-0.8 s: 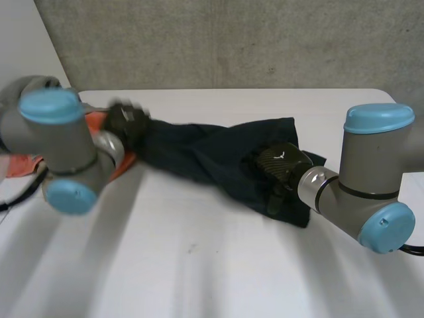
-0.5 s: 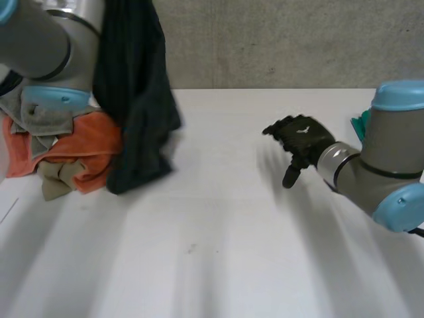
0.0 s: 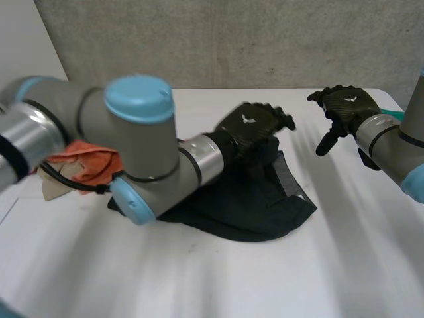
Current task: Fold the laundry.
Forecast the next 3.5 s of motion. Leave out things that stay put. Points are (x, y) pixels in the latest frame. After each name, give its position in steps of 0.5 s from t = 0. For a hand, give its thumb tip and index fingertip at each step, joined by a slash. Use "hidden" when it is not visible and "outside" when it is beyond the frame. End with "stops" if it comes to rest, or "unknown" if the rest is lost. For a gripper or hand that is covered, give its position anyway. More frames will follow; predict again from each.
dark navy shorts: (220, 191) (218, 190) (216, 189) (213, 188) (211, 163) (215, 108) (222, 65) (229, 171)
left robot hand: (272, 146)/(293, 127) (231, 150)/(246, 131) (189, 154)/(200, 135) (147, 158)/(154, 138) (130, 102)/(138, 90) (129, 110)/(137, 99) outside (150, 282)/(164, 269)
right robot hand: (320, 153)/(308, 99) (292, 154)/(281, 112) (264, 154)/(253, 124) (237, 155)/(226, 136) (271, 105)/(262, 92) (296, 111)/(286, 98) outside (329, 246)/(317, 232)

